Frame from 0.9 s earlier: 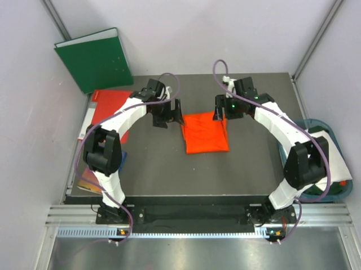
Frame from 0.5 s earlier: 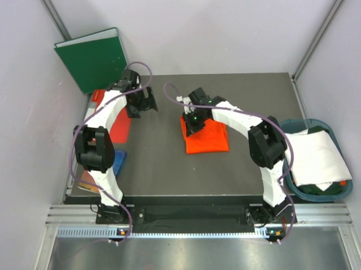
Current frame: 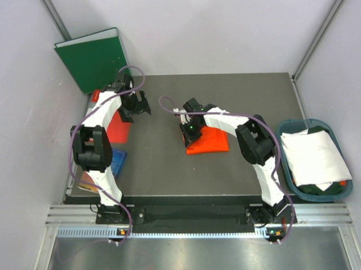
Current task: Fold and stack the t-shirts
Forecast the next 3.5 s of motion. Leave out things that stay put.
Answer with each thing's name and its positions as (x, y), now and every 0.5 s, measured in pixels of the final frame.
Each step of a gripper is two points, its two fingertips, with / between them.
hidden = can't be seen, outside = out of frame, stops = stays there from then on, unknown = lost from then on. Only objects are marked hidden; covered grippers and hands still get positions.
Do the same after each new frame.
folded orange t-shirt: (205, 133) (217, 125) (242, 116) (259, 111) (265, 110) (267, 110) (274, 111) (287, 112)
robot's left gripper: (134, 122)/(150, 114) (136, 126)/(152, 119) (137, 126)/(153, 119) (138, 126)/(154, 119) (139, 127)/(155, 119) (138, 128)/(154, 121) (139, 128)/(155, 121) (140, 126)/(156, 119)
robot's right gripper: (186, 146)/(186, 146) (202, 134)/(202, 134) (226, 123)/(226, 123) (248, 121)/(248, 121) (247, 111)/(247, 111) (241, 108)/(241, 108) (263, 110)/(263, 110) (246, 107)/(264, 108)

